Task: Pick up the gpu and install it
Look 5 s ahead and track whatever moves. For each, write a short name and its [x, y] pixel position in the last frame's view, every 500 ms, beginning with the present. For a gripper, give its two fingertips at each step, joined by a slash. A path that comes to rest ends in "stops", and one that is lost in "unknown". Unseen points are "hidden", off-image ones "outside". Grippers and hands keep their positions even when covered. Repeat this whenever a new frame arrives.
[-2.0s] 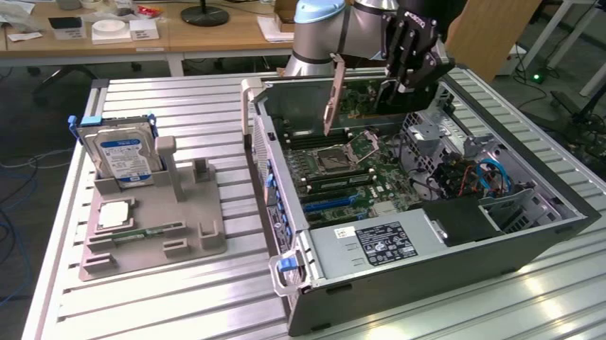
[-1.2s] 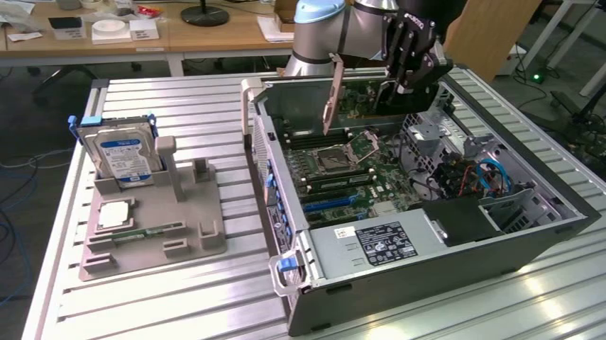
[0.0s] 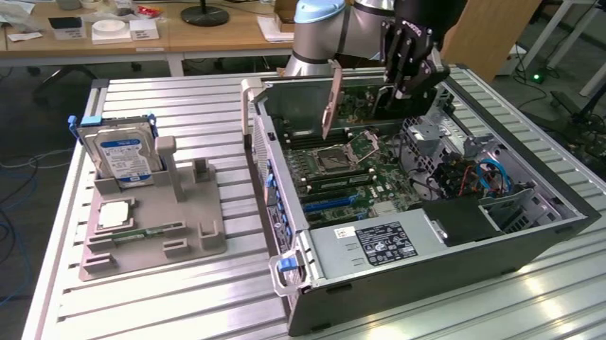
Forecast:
graphics card: [379, 104] [378, 106] [377, 109] [377, 110] [373, 115] [369, 119] [365, 124] [361, 128] [359, 132] [357, 137] [353, 142]
gripper: [387, 101]/[392, 109] [386, 104]/[391, 112] [386, 107]/[391, 114] [385, 108]/[390, 115] [384, 110]/[389, 118] [382, 115]/[387, 123] [374, 121]/[378, 128] [368, 126]/[373, 133] [367, 130]/[371, 138] [365, 135]/[369, 143] [363, 140]/[367, 147]

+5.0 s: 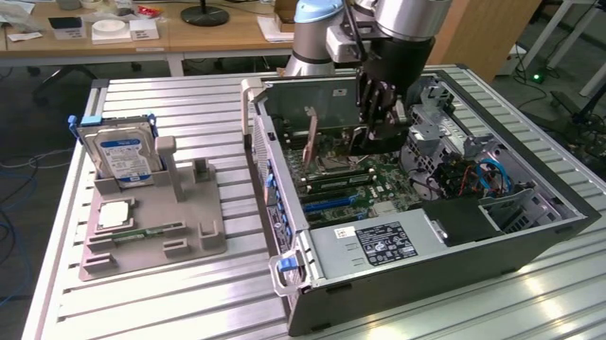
graphics card: [353, 142] [351, 146] [349, 151] [347, 155] [345, 159] [344, 163] [342, 167] [340, 170] [338, 174] [336, 177] [335, 178]
gripper: [363, 140]/[367, 147] [361, 144]/[365, 151] [358, 148]/[361, 156] [357, 152]/[361, 160] [353, 156]/[357, 163] [353, 160]/[357, 167] [350, 164]/[353, 172] [348, 168]/[351, 176] [346, 172]/[350, 179] [343, 174]/[347, 182] [343, 176]/[346, 184]

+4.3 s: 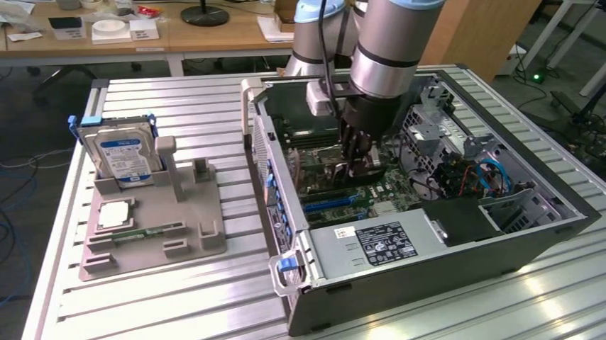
graphics card: [336, 177] [335, 178] [335, 179] [334, 180] [334, 181] [333, 182] [332, 184] stops
gripper: [345, 174]/[348, 182] [343, 175]/[346, 183] [343, 177]/[346, 185] [342, 178]/[345, 186] [342, 178]/[345, 186] [341, 180]/[344, 188] [340, 182]/[344, 190] stops

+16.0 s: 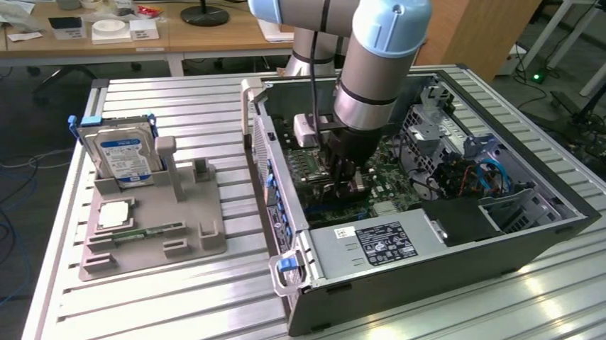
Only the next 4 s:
gripper: [333, 193]/[336, 201] [333, 194]/[336, 202] [333, 194]/[336, 202] [332, 194]/[336, 203] [332, 191]/[337, 202] [334, 185]/[339, 196] [336, 179]/[341, 191] [336, 179]/[341, 190] [338, 182]/[339, 186]

